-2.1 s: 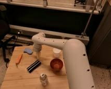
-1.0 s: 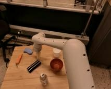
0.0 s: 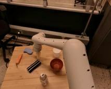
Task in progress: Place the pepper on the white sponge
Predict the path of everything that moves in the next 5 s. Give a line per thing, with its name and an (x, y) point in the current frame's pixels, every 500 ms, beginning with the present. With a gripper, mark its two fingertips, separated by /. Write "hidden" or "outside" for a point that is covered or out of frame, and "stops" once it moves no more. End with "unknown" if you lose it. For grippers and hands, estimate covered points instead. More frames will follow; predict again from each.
robot's right gripper: (33, 52)/(38, 58) (33, 52)/(38, 58) (33, 52)/(38, 58) (32, 52)/(38, 58) (30, 50)/(38, 55) (31, 50)/(39, 54) (31, 50)/(39, 54) (31, 50)/(39, 54) (31, 50)/(40, 53) (36, 45)/(42, 51) (32, 46)/(35, 54)

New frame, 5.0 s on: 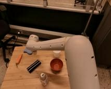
robot's right gripper: (32, 46)/(35, 54) (27, 44)/(28, 54) (26, 44)/(28, 53) (27, 42)/(24, 51) (19, 44)/(12, 52) (16, 46)/(8, 53) (16, 46)/(8, 53) (12, 47)/(2, 51) (19, 51)/(8, 55) (12, 55)/(0, 60) (13, 58)/(2, 62)

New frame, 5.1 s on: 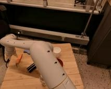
orange pepper: (19, 59) (19, 59) (19, 59) (19, 59) (19, 59) (19, 59) (19, 59) (20, 59) (22, 55) (23, 52) (27, 51)
robot's right gripper: (15, 58)/(3, 62) (18, 58)/(6, 62) (17, 58)/(6, 62) (19, 58)/(7, 61) (20, 59)/(9, 60) (20, 63)/(9, 64) (21, 63)/(12, 63) (17, 61)/(16, 61) (18, 58)/(17, 58) (19, 55)/(19, 55) (23, 54)/(23, 54)

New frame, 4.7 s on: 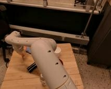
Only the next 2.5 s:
orange pepper: (24, 52) (28, 51) (29, 51) (29, 50) (28, 51) (28, 51)
robot's right gripper: (21, 55)/(20, 55) (25, 54)/(24, 54) (26, 52)/(25, 52) (28, 52)/(24, 51) (31, 52)/(20, 51) (31, 53)/(20, 52)

